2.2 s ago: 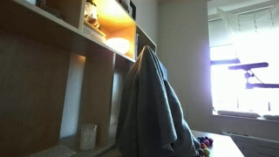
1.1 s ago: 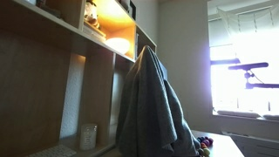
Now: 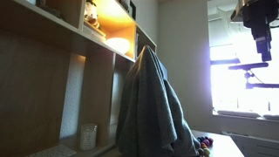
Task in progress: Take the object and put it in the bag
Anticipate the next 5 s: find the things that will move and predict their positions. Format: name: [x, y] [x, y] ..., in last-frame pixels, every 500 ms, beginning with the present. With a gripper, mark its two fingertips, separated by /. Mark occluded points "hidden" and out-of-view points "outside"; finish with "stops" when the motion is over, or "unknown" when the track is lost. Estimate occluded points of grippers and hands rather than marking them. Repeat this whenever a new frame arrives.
gripper: [265, 61]/[261, 53] [255, 76]/[250, 71] [251, 87]/[244, 84] [249, 87]/[242, 85] [249, 87]/[242, 85] [249, 90]/[243, 88] [240, 105]/[232, 106] [233, 119]/[224, 122] [231, 126]/[223, 130] [227, 126]/[219, 131] [226, 130]/[220, 136]

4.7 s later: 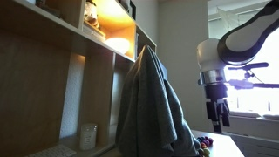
gripper: [226, 127]/[218, 132] [227, 132]/[221, 138] [227, 132]/[221, 138] [228, 135]/[222, 143] [216, 147]/[210, 155] [205, 152]/outside [206, 153]/outside [208, 155]/outside outside outside outside

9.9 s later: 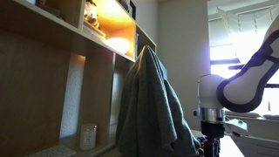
gripper: outside outside outside outside outside outside outside [216, 155]/outside outside outside outside

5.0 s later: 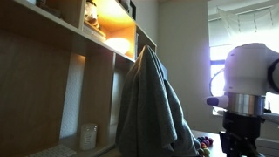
gripper: outside outside outside [223, 150]/outside [219, 148]/outside [216, 152]/outside [214, 153]/outside outside stops

